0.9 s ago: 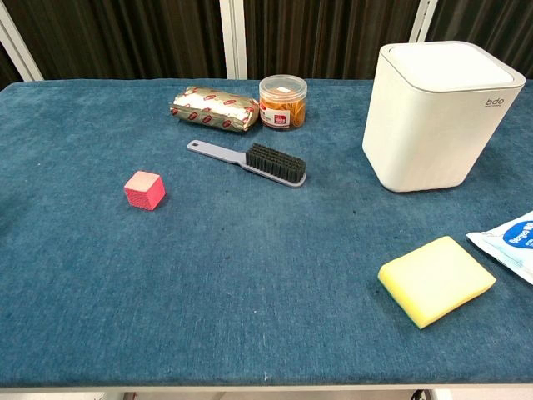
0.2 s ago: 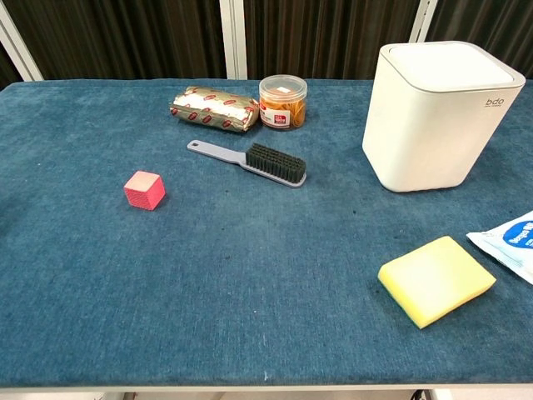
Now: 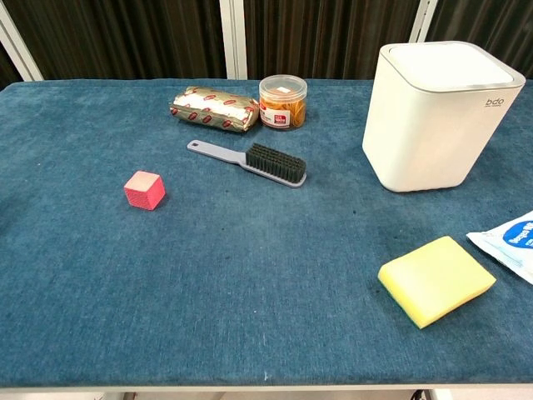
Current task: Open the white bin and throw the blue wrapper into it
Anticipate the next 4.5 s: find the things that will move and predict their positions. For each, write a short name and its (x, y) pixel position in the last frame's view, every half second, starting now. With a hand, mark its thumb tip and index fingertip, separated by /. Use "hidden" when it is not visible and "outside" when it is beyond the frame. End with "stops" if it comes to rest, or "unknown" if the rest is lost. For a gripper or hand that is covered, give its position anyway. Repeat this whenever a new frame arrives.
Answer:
white bin with hinged lid: (437, 115) (436, 115) (437, 99) stops
blue and white wrapper: (516, 243) (516, 243) (516, 243) (516, 243) (518, 244) (523, 246) hidden (507, 15) hidden hidden
right black robot hand: outside (505, 135)/(472, 79) outside outside (531, 251)/(515, 218) (531, 254)/(529, 235) outside (514, 37)/(513, 7) (485, 67)/(525, 4) outside

